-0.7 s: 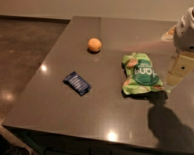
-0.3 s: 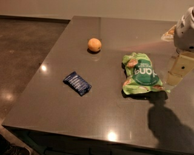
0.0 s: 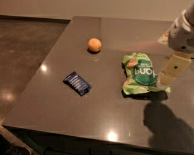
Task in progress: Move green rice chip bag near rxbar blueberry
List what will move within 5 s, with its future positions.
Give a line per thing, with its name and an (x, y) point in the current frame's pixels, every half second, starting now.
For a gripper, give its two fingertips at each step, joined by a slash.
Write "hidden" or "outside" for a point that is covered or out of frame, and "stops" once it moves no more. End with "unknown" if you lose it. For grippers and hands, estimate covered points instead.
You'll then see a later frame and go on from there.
green rice chip bag: (143, 75) (143, 75) (143, 75) (143, 75) (143, 75) (143, 75) (143, 75) (143, 76) (143, 78) (139, 80) (127, 80)
robot gripper: (160, 88)/(159, 41) (145, 87)/(154, 44) (130, 84)/(147, 45) (120, 78)/(142, 44) (117, 71)/(142, 43) (121, 72)/(145, 47) (126, 74)/(148, 51) (129, 77)/(147, 60) (129, 80)/(141, 68) (125, 81)/(133, 70) (115, 82)/(120, 70)

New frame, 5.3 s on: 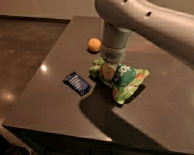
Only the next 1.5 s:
green rice chip bag: (119, 80) (115, 82) (112, 85) (109, 86)
robot gripper: (107, 83)/(111, 71) (104, 85)/(107, 72) (101, 87)/(104, 74) (99, 89)/(101, 74)

